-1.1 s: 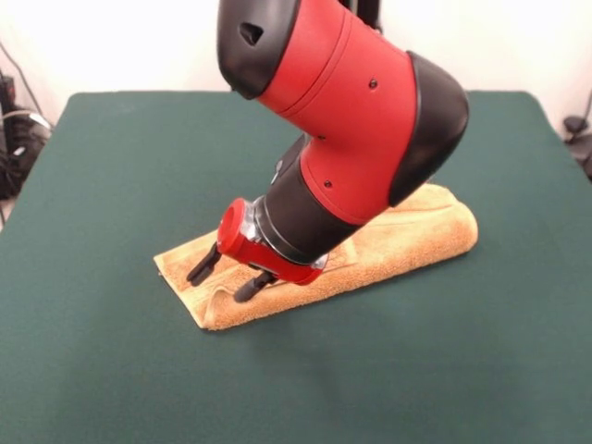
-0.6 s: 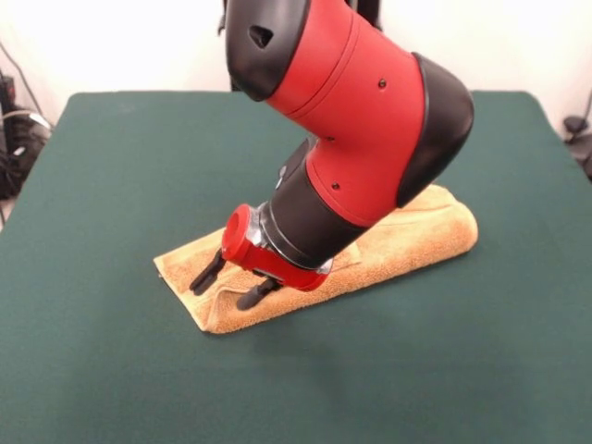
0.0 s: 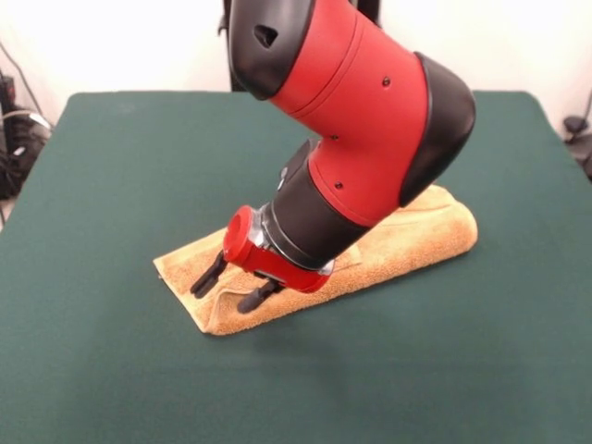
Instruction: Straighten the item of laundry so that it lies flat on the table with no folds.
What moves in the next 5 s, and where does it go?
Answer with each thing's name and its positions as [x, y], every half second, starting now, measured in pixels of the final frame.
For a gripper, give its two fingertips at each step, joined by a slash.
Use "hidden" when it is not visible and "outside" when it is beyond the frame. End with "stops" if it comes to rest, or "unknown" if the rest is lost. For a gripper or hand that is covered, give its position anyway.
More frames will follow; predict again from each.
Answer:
orange towel: [319, 256] [319, 255] [320, 254] [320, 253] [320, 253] [320, 252] [321, 252] [325, 252] [331, 258] [340, 272] [341, 280]
gripper: [237, 309]/[204, 296] [239, 304]/[206, 290] [244, 299]/[211, 281] [234, 290]/[234, 290] [234, 290]/[234, 290] [259, 301]/[259, 301] [277, 314]/[277, 314] [283, 321]/[283, 321] [295, 335]/[295, 335] [315, 367]/[315, 367] [326, 386]/[326, 386]

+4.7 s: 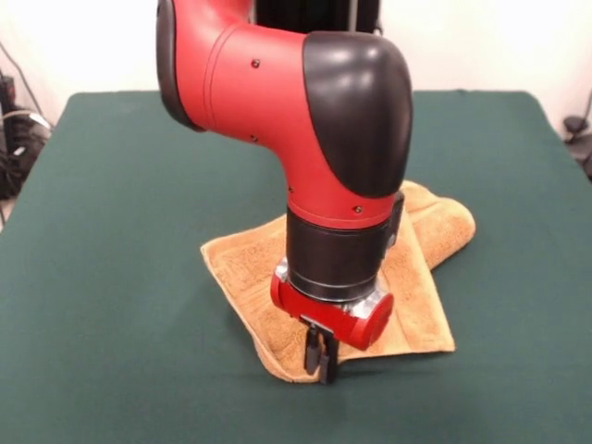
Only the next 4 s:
orange towel: [339, 276] [342, 284] [344, 296] [345, 307] [345, 310] [347, 310] [348, 311] [351, 307] [351, 303]
gripper: [320, 377]/[320, 377] [330, 391]/[330, 391] [341, 411]/[341, 411] [343, 428]/[343, 428] [346, 429]/[346, 429] [356, 436]/[353, 433] outside/[352, 426] [385, 442]/[358, 419] [458, 349]/[422, 332]

